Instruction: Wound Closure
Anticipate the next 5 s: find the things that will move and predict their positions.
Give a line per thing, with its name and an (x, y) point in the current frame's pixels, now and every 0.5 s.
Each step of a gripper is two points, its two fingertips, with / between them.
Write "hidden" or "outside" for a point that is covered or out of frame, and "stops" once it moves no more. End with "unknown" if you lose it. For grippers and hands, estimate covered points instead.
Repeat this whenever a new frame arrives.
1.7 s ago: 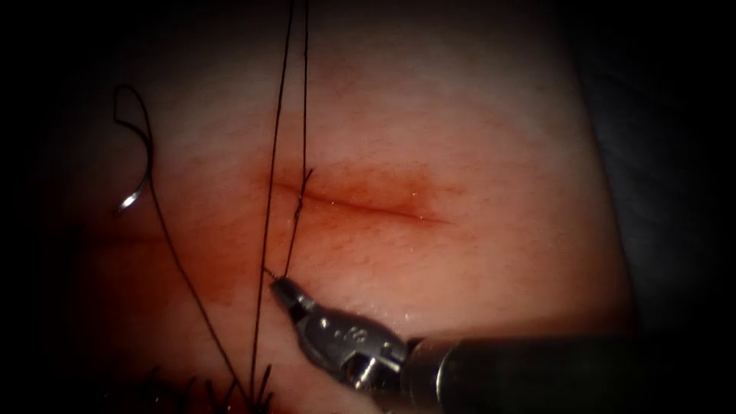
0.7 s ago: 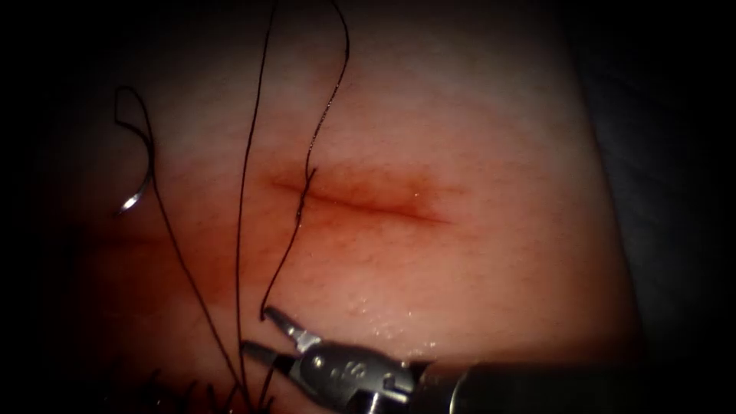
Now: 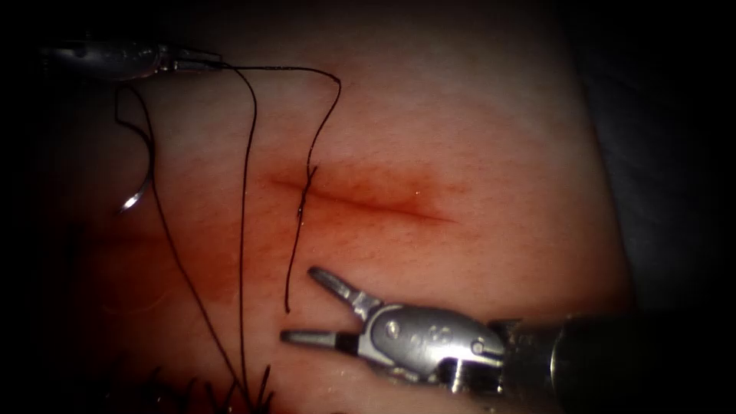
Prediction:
black suture thread: (244, 208) (244, 211) (244, 216) (244, 218) (244, 220) (244, 221) stops
left gripper: (222, 56)/(221, 66) (208, 94)/(207, 105) (198, 130)/(198, 141) (216, 162)/(216, 173) (233, 193)/(233, 205) (264, 193)/(264, 205) (282, 182)/(282, 193) (280, 185)/(279, 195) (279, 199)/(278, 211) (278, 208)/(277, 219) (273, 210)/(272, 222)
right gripper: (282, 336)/(311, 270) (290, 306)/(303, 235) (293, 240)/(293, 231) (279, 192)/(280, 183) (265, 145)/(266, 135) (253, 120)/(256, 111) (237, 142)/(238, 132) (239, 196)/(235, 186) (264, 253)/(256, 244) (290, 294)/(261, 271) (298, 316)/(260, 284)

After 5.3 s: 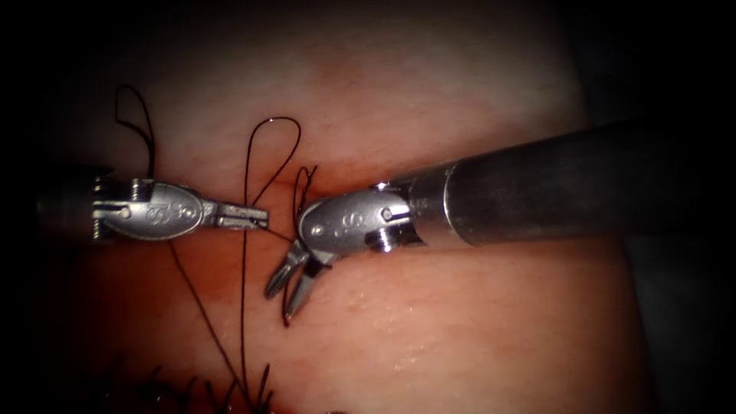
black suture thread: (245, 228) (245, 228) (245, 228) (245, 231) (245, 244) (245, 253) (245, 261) (244, 267) (244, 264) (245, 253) (246, 242)
left gripper: (268, 214)/(267, 225) (264, 229)/(262, 241) (254, 250)/(253, 260) (235, 285)/(233, 296) (208, 329)/(206, 339) (209, 367)/(206, 378) (209, 398)/(207, 408) outside outside outside outside
right gripper: (289, 319)/(268, 297) (288, 295)/(278, 287) (289, 268)/(282, 262) (308, 194)/(302, 187) (317, 160)/(312, 153) (318, 142)/(313, 134) (319, 128)/(314, 120) (319, 128)/(314, 120) (326, 123)/(321, 111) (350, 105)/(347, 72) (374, 87)/(373, 34)

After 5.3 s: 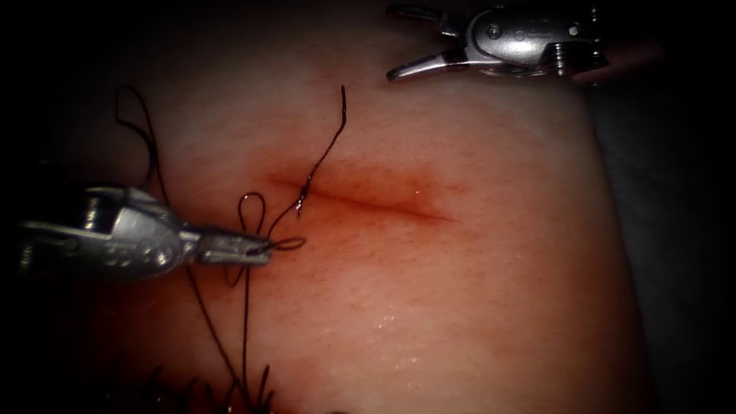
black suture thread: (246, 235) (246, 228) (245, 221) stops
left gripper: (270, 244)/(268, 259) (263, 185)/(261, 199) (256, 126)/(253, 139) (265, 117)/(263, 129) (279, 121)/(277, 133) (293, 138)/(290, 149) (298, 165)/(295, 177) (316, 168)/(314, 180) (336, 153)/(334, 166) (331, 155)/(328, 167) (321, 141)/(318, 154)
right gripper: (389, 76)/(389, 10) (324, 118)/(324, 78) (259, 161)/(259, 146) (242, 162)/(242, 153) (236, 153)/(237, 143) (242, 130)/(246, 119) (256, 117)/(273, 101) (302, 122)/(346, 95) (318, 117)/(362, 97) (303, 112)/(338, 96) (312, 112)/(320, 106)

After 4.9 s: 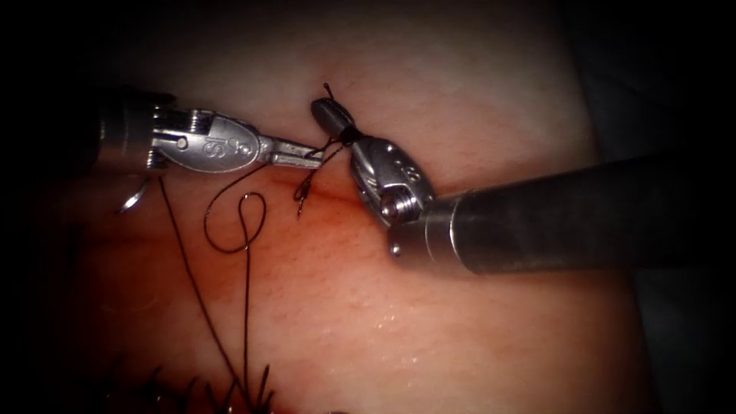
black suture thread: (246, 221) (243, 212) (240, 204) (241, 198) (245, 194) stops
left gripper: (323, 153)/(321, 166) (310, 95)/(308, 106) (301, 42)/(299, 51) (298, 14)/(297, 23) outside outside outside (231, 6)/(230, 14) (216, 3)/(215, 9) (200, 0)/(198, 5) (187, 1)/(186, 9)
right gripper: (315, 106)/(323, 100) (299, 137)/(307, 130) (291, 163)/(300, 156) (293, 185)/(302, 178) (292, 205)/(301, 198) (289, 219)/(297, 212) (262, 266)/(287, 230) (274, 267)/(305, 204) (276, 224)/(302, 166) (275, 190)/(299, 138) (265, 188)/(290, 138)

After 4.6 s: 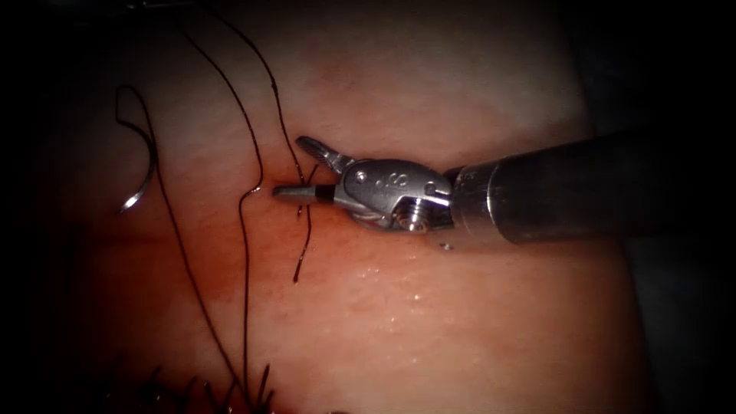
left gripper: (194, 0)/(193, 6) (185, 1)/(184, 9) (183, 1)/(182, 9) (184, 1)/(183, 9) (186, 0)/(185, 8) (187, 0)/(186, 8) (181, 0)/(179, 8) (180, 1)/(179, 9) (196, 5)/(195, 14) (219, 12)/(218, 21) (235, 20)/(236, 36)
right gripper: (274, 191)/(298, 140) (262, 187)/(287, 138) (245, 191)/(269, 143) (238, 186)/(261, 138) (235, 188)/(259, 139) (235, 185)/(260, 135) (239, 184)/(261, 134) (306, 181)/(327, 129) (362, 183)/(383, 131) (383, 189)/(403, 137) (400, 194)/(419, 143)

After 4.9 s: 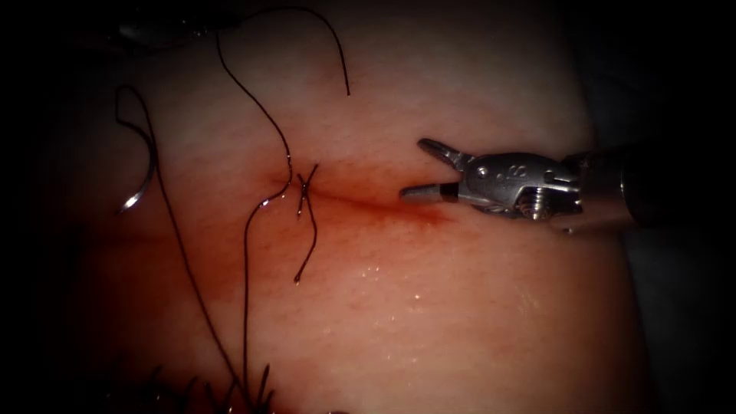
left gripper: (238, 17)/(237, 26) (222, 31)/(234, 72) (188, 45)/(212, 99) (196, 95)/(219, 162) (254, 172)/(262, 243) (281, 214)/(286, 259) (309, 256)/(309, 275) (302, 268)/(301, 278) (287, 261)/(286, 271) stops
right gripper: (400, 193)/(420, 143) (397, 197)/(417, 145) (397, 200)/(417, 147) (397, 204)/(417, 150) (393, 210)/(413, 155) (388, 214)/(408, 159) (383, 219)/(402, 164) (352, 241)/(363, 182) (300, 249)/(305, 188) (268, 242)/(273, 182) (251, 236)/(257, 176)

